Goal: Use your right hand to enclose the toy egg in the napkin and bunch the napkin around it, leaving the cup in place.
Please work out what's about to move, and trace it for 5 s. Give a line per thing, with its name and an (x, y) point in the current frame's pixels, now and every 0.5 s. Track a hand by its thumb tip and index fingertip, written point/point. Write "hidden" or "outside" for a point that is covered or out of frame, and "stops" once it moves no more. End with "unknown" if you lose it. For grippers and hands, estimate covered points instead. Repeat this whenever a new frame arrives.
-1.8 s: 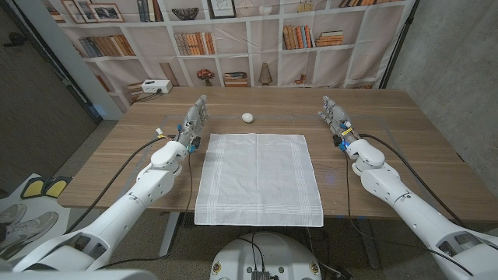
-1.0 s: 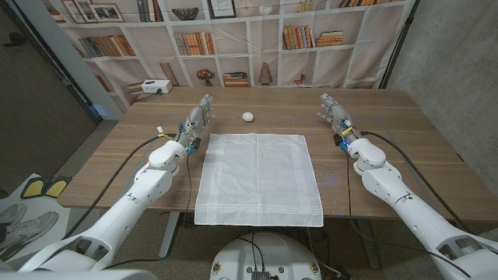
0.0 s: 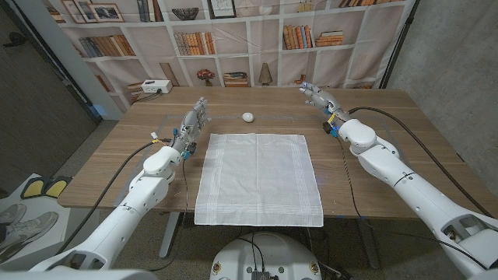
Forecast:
left robot hand: (202, 97)/(207, 102) (199, 98)/(204, 103) (197, 99)/(201, 103) (195, 99)/(199, 103) stops
right robot hand: (305, 102)/(300, 89) (291, 98)/(289, 86) (277, 95)/(278, 83) (270, 98)/(270, 87) (265, 103)/(263, 91) (258, 106)/(257, 95) (254, 109)/(253, 100) (251, 113)/(250, 103) (248, 117)/(247, 107) (245, 118)/(242, 109) (245, 119)/(241, 110)

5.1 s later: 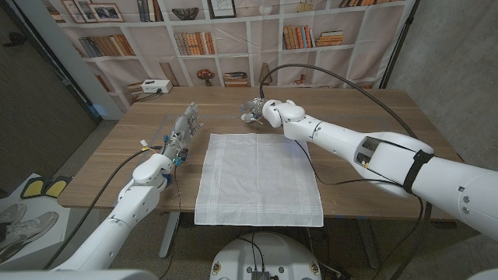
white toy egg: (247, 118) (247, 118) (247, 117) (247, 113) (247, 110) (249, 108) (254, 110) (258, 116) (260, 125) (259, 134) (257, 145)
left robot hand: (193, 102)/(197, 106) (193, 102)/(197, 106) (194, 102)/(198, 106) (195, 101)/(199, 106) (196, 101)/(201, 106) (199, 98)/(203, 105) (202, 95)/(207, 103) (205, 94)/(210, 102) (207, 93)/(211, 101) stops
right robot hand: (245, 119)/(241, 110) (248, 120)/(243, 112) (249, 120)/(243, 112) (250, 117)/(242, 109) (251, 113)/(241, 106) (254, 111)/(243, 104) (259, 114)/(249, 106) (263, 120)/(252, 112) (264, 128)/(253, 121) (264, 138)/(251, 130) (261, 149)/(249, 142)

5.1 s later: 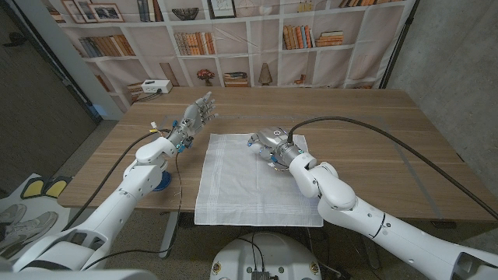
white toy egg: (257, 148) (256, 156) (258, 159) (261, 157) (267, 147) stops
right robot hand: (261, 152)/(249, 144) (260, 159)/(248, 152) (264, 162)/(252, 156) (266, 160)/(255, 152) (270, 153)/(259, 140) (274, 151)/(262, 138) (277, 147)/(267, 132) (284, 142)/(279, 126) (291, 136)/(294, 120) (297, 138)/(301, 123) (303, 140)/(307, 127)

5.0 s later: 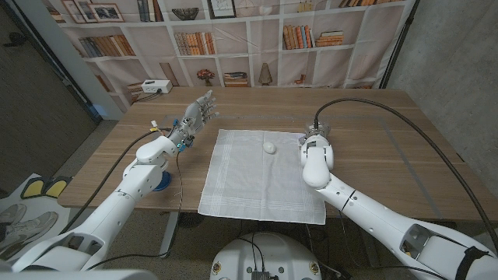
white toy egg: (269, 148) (270, 147) (270, 146) (270, 146) (275, 145) (278, 144) (274, 142) (273, 140) (272, 139) hidden hidden
white cloth napkin: (263, 177) (264, 175) (264, 175) (264, 175) (266, 173) (268, 171) (267, 169) (266, 167) (265, 166) (263, 166) (261, 166)
right robot hand: (303, 140)/(307, 127) (303, 140)/(307, 128) (303, 139)/(307, 127) (303, 138)/(307, 126) (302, 139)/(306, 128) (301, 135)/(304, 126) (297, 131)/(300, 121) (287, 131)/(289, 122) (275, 131)/(277, 124) (264, 134)/(268, 127) (252, 138)/(259, 131)

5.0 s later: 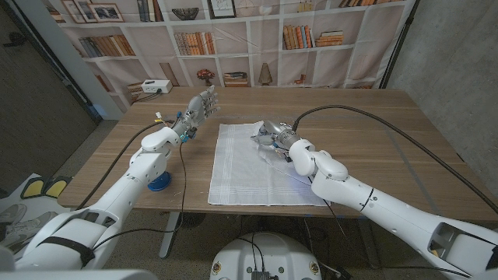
right robot hand: (252, 138)/(259, 131) (250, 141)/(256, 135) (248, 141)/(251, 132) (242, 145)/(244, 134) (234, 154)/(236, 140) (231, 167)/(231, 150) (235, 179)/(233, 160) (240, 186)/(239, 169) (246, 181)/(243, 171) (251, 177)/(246, 169) (254, 172)/(249, 165)

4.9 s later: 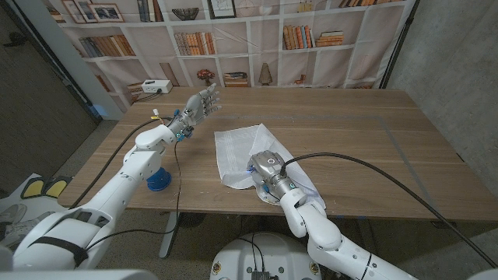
white cloth napkin: (263, 164) (264, 161) (265, 160) (269, 155) (272, 150) (274, 149) (275, 149) (276, 143) (277, 138) (277, 133) (277, 129)
right robot hand: (254, 175)/(249, 168) (256, 161)/(251, 154) (259, 155)/(255, 149) (267, 146)/(262, 140) (275, 138)/(269, 132) (276, 133)/(272, 127) (277, 131)/(273, 125) (278, 125)/(274, 120) (279, 120)/(275, 115) (281, 115)/(277, 111) (283, 112)/(281, 107)

